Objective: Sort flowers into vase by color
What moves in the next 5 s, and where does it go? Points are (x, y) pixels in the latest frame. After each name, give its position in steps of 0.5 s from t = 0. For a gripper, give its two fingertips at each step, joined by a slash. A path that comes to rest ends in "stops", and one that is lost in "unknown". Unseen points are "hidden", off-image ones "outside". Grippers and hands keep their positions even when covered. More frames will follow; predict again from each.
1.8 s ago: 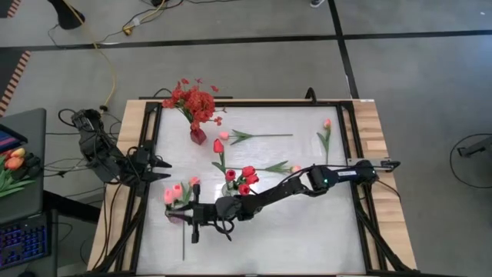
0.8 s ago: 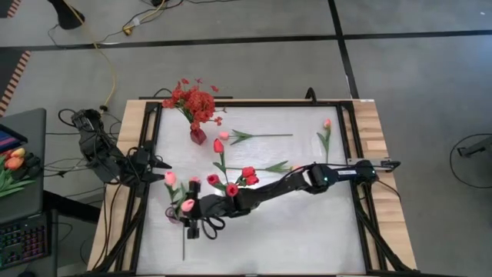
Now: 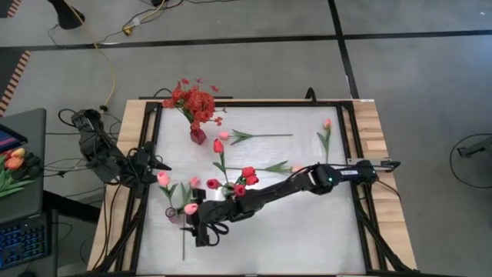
pink tulip: (270, 168) (270, 168) (270, 168) (270, 168) (270, 168) (270, 168) (270, 168) (270, 168) (270, 168) (274, 164) (283, 150)
robot's right gripper: (183, 228)/(183, 213) (195, 247)/(194, 232) (216, 266)/(214, 251) (244, 259)/(245, 245) (275, 221)/(277, 211) (274, 185)/(276, 176) (264, 174)/(264, 165) (259, 174)/(259, 166) (261, 175)/(261, 168) (265, 170)/(265, 169) (277, 146)/(277, 146)

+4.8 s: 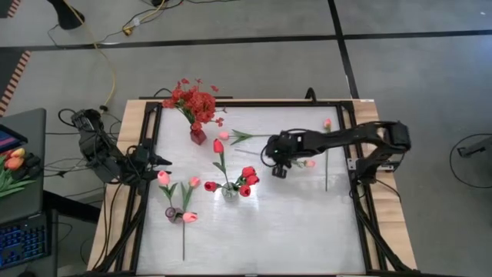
pink tulip: (280, 158) (288, 138) (294, 133) (276, 126) (262, 122) (258, 120) (259, 119) (254, 121) (249, 120) stops
robot's left gripper: (172, 165)/(172, 173) (169, 162)/(168, 170) (165, 157)/(163, 166) (153, 136)/(151, 142) (156, 136)/(154, 141) (165, 139)/(165, 145) (193, 135)/(192, 141) (206, 126)/(206, 131) (227, 125)/(228, 130) (235, 131)/(235, 136) (234, 130)/(234, 135)
robot's right gripper: (273, 158)/(273, 158) (283, 136)/(283, 136) (285, 129)/(285, 129) (272, 129)/(272, 129) (252, 121)/(252, 121) (250, 120)/(250, 119) (250, 120)/(250, 120) (244, 125)/(244, 125) (239, 124)/(239, 124) stops

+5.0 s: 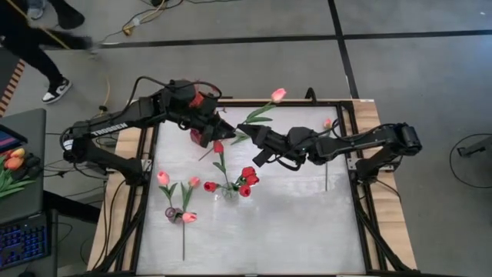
pink tulip: (248, 121) (249, 122) (247, 113) (208, 106) (136, 126) (103, 147) (103, 175) (116, 190) (131, 191) (138, 200) (140, 202)
robot's left gripper: (234, 130)/(234, 135) (234, 133)/(234, 133) (235, 128)/(235, 128) (205, 108)/(205, 108) (155, 137)/(155, 137) (128, 161)/(128, 161) (130, 185)/(130, 185) (145, 197)/(145, 197) (153, 194)/(153, 194) (150, 201)/(150, 201) (154, 204)/(154, 204)
robot's right gripper: (238, 126)/(238, 126) (238, 126)/(238, 126) (236, 133)/(235, 130) (245, 121)/(247, 112) (270, 121)/(276, 107) (262, 135)/(267, 122) (259, 138)/(263, 125) (259, 138)/(263, 126) (259, 141)/(262, 130) stops

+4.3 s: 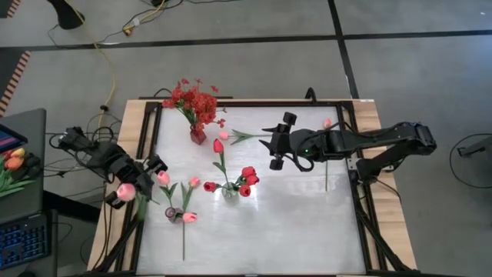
pink tulip: (138, 199) (140, 201) (142, 204) (144, 206) (142, 208) (141, 209) (138, 211) (133, 210) (132, 200) (131, 186) (127, 164)
robot's left gripper: (151, 200)/(151, 200) (151, 202)/(151, 202) (151, 206)/(151, 206) (155, 208)/(155, 208) (154, 210)/(154, 210) (154, 210)/(154, 210) (149, 211)/(149, 211) (147, 212)/(147, 212) (144, 206)/(144, 206) (152, 193)/(152, 193) (147, 182)/(147, 182)
robot's right gripper: (259, 141)/(262, 131) (259, 140)/(262, 130) (259, 140)/(262, 129) (252, 159)/(254, 148) (266, 184)/(269, 173) (257, 246)/(258, 235) (206, 263)/(204, 251) (183, 255)/(183, 241) (172, 197)/(172, 183) (175, 177)/(174, 164) (177, 173)/(176, 159)

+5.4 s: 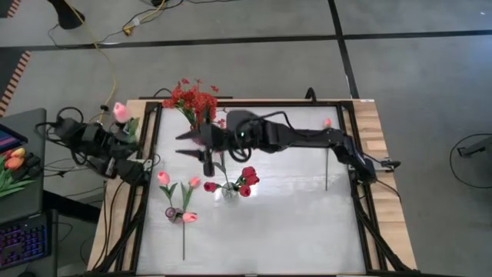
pink tulip: (128, 130) (172, 140) (184, 141) (185, 140) (190, 137) (218, 159) (237, 231) (208, 275) (185, 263) (178, 234) (177, 233)
robot's left gripper: (143, 147)/(143, 147) (170, 148)/(170, 148) (178, 147)/(178, 147) (178, 146)/(178, 146) (178, 144)/(178, 147) (161, 127)/(161, 142) (161, 128)/(161, 143) (166, 136)/(165, 149) stops
robot's right gripper: (177, 152)/(177, 139) (176, 148)/(176, 135) (175, 152)/(174, 139) (174, 149)/(173, 138) (173, 144)/(173, 143) (201, 140)/(201, 140) (235, 238)/(235, 237) outside (175, 255)/(175, 254) (167, 227)/(167, 226) (166, 224)/(167, 224)

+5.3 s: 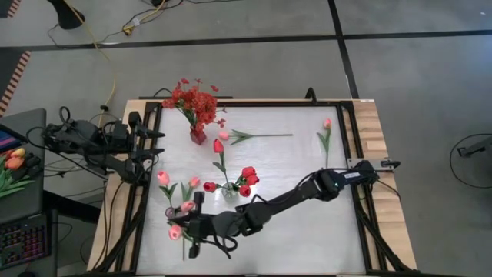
pink tulip: (181, 209) (179, 206) (178, 203) (177, 202) (177, 201) (178, 199) (171, 197) stops
pink tulip: (176, 229) (175, 224) (174, 219) (173, 216) (178, 217) stops
robot's left gripper: (166, 137)/(166, 150) (166, 137)/(166, 150) (167, 138)/(166, 151) (167, 138)/(166, 151) (167, 138)/(166, 151) (167, 141)/(166, 154) (160, 149)/(155, 163) (169, 184)/(160, 197) (175, 201)/(169, 213) (177, 204)/(171, 217) (184, 216)/(178, 230)
robot's right gripper: (168, 222)/(169, 221) (169, 218)/(169, 217) (168, 213)/(168, 212) (169, 213)/(169, 212) (169, 214)/(169, 210) (170, 216)/(171, 205) (170, 217)/(172, 202) (170, 215)/(172, 200) stops

